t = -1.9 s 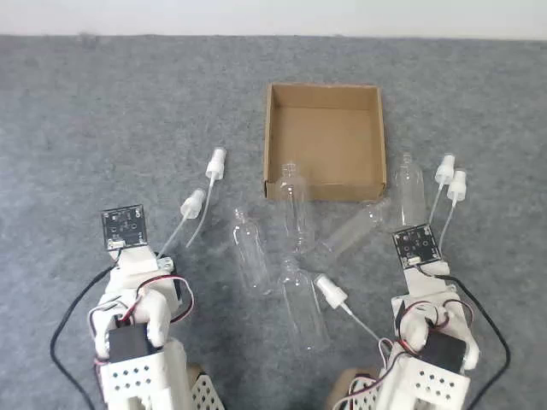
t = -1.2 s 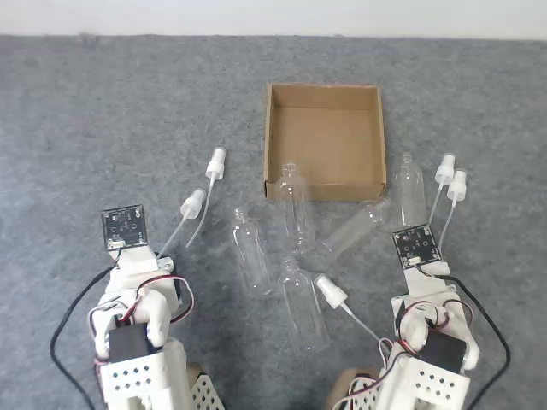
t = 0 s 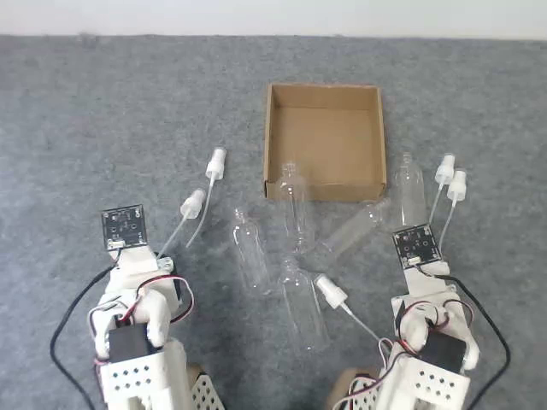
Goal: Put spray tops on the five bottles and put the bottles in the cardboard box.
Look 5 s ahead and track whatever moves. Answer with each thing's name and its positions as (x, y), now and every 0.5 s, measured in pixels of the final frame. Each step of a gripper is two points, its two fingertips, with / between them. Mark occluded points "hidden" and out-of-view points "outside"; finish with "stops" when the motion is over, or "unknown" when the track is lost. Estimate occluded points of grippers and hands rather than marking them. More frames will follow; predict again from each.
right gripper: (413, 284)/(420, 282) (413, 284)/(420, 282) (413, 284)/(420, 282) (413, 284)/(420, 282) (413, 284)/(420, 282) (413, 284)/(420, 282) (411, 283)/(418, 281) (410, 278)/(421, 276) (422, 255)/(453, 251) (450, 214)/(501, 210) (478, 172)/(524, 179)

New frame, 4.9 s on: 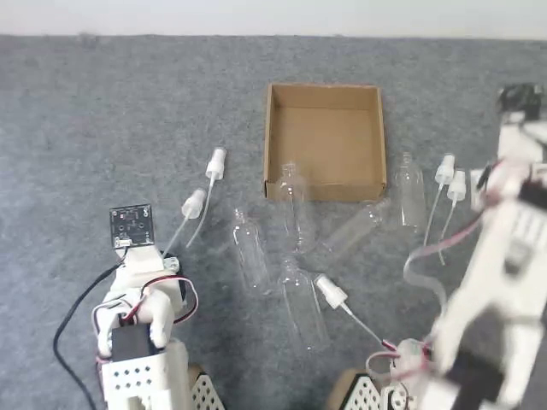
white spray top with tube: (454, 199) (454, 199) (454, 199) hidden hidden hidden (260, 176) (249, 179) (245, 184) (244, 190) (244, 194)
white spray top with tube: (441, 182) (441, 182) (441, 182) (429, 180) (426, 179) hidden (426, 179) stops
right gripper: (480, 171)/(527, 177) (471, 178)/(509, 186) (452, 177)/(490, 184) (464, 180)/(482, 184) (484, 170)/(498, 174) (376, 156)/(391, 153) (276, 156)/(290, 150) (237, 163)/(251, 158) (232, 168)/(247, 163) (231, 172)/(259, 160) (259, 158)/(295, 146)

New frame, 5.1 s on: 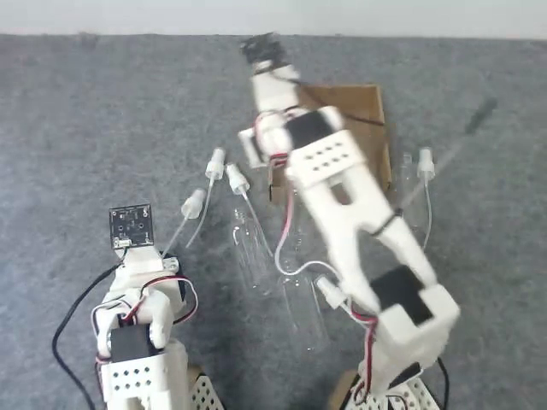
white spray top with tube: (426, 179) hidden (426, 179) (426, 179) (426, 179) hidden (448, 188) (332, 181) (254, 165) (237, 173) (228, 179)
right gripper: (267, 155)/(303, 143) (398, 139)/(438, 133) (416, 150)/(455, 146) (420, 162)/(457, 159) (424, 175)/(454, 172) (441, 185)/(460, 183) (438, 174)/(452, 172) (318, 168)/(332, 161) (238, 154)/(253, 146) (222, 158)/(237, 154) (215, 162)/(230, 159)

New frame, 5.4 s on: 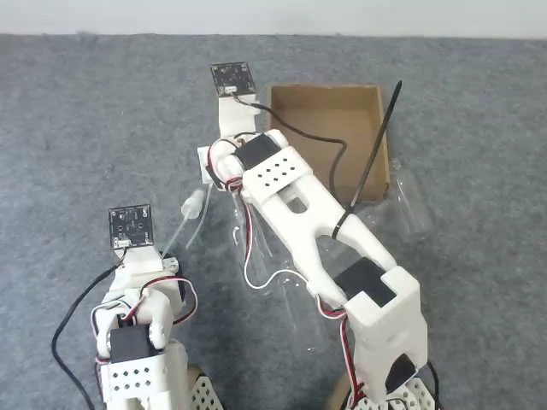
white spray top with tube: (244, 194) (254, 190) (256, 190) (256, 190) (256, 190) (256, 190) (252, 187) stops
white spray top with tube: (231, 179) (220, 205) (226, 203) stops
clear plastic bottle: (295, 209) (295, 209) (295, 209) (295, 209) (294, 209) (291, 209) (279, 210) (271, 211) stops
right gripper: (216, 162)/(234, 160) (276, 153)/(309, 147) (346, 143)/(385, 135) (383, 147)/(420, 141) (381, 165)/(416, 159) (382, 176)/(417, 168) (379, 182)/(414, 174) (388, 181)/(424, 174) (403, 184)/(439, 177) (412, 209)/(445, 199) (434, 237)/(465, 221)

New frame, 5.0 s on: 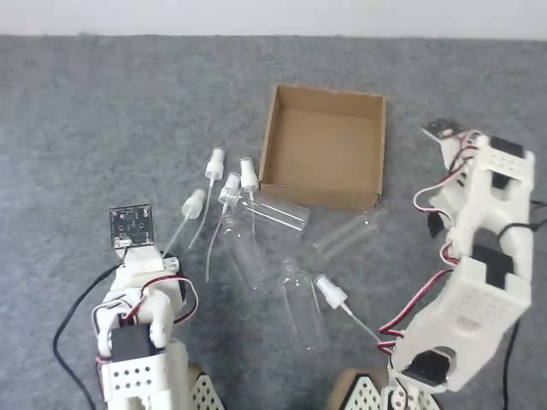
clear plastic bottle: hidden hidden (473, 265) (477, 296) hidden hidden hidden hidden hidden hidden hidden
left gripper: (151, 271)/(158, 270) (151, 271)/(158, 270) (151, 271)/(158, 270) (151, 271)/(158, 270) (151, 271)/(158, 270) (151, 271)/(158, 270) (151, 271)/(158, 270) (138, 245)/(153, 249) (129, 216)/(153, 224) (149, 205)/(183, 212) (171, 209)/(203, 213)
right gripper: (434, 237)/(465, 221) (444, 243)/(474, 228) (454, 250)/(483, 235) (469, 269)/(500, 254) (458, 273)/(489, 258) (462, 274)/(491, 265) (460, 284)/(488, 278) (458, 285)/(485, 280) stops

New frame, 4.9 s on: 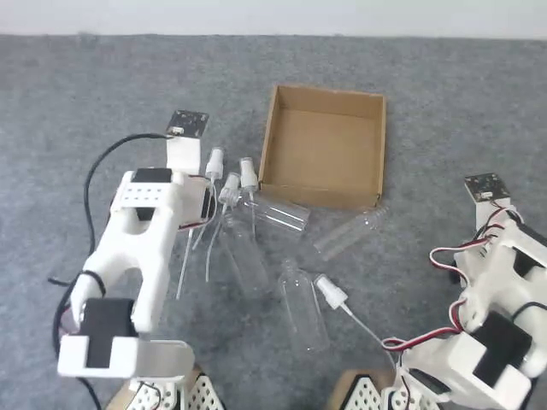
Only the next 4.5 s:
white spray top with tube: (192, 225) (192, 225) (180, 211) (161, 187) (135, 154) (118, 140) (128, 140) (154, 138) (170, 152) (186, 166)
clear plastic bottle: hidden hidden hidden hidden hidden (253, 239) (231, 246) (233, 249) (236, 252) (238, 255)
left gripper: (169, 210)/(203, 214) (180, 207)/(202, 209) (171, 190)/(188, 192) (152, 166)/(169, 166) (118, 133)/(142, 130) (95, 118)/(122, 110) (103, 120)/(131, 110) (132, 117)/(159, 108) (149, 130)/(174, 123) (167, 143)/(189, 138)
right gripper: (456, 284)/(483, 278) (456, 284)/(483, 278) (460, 269)/(488, 262) (435, 234)/(463, 224) (349, 191)/(378, 175) (225, 233)/(249, 210) (207, 250)/(232, 223) (209, 252)/(234, 225) (212, 256)/(237, 228) (215, 260)/(239, 232)

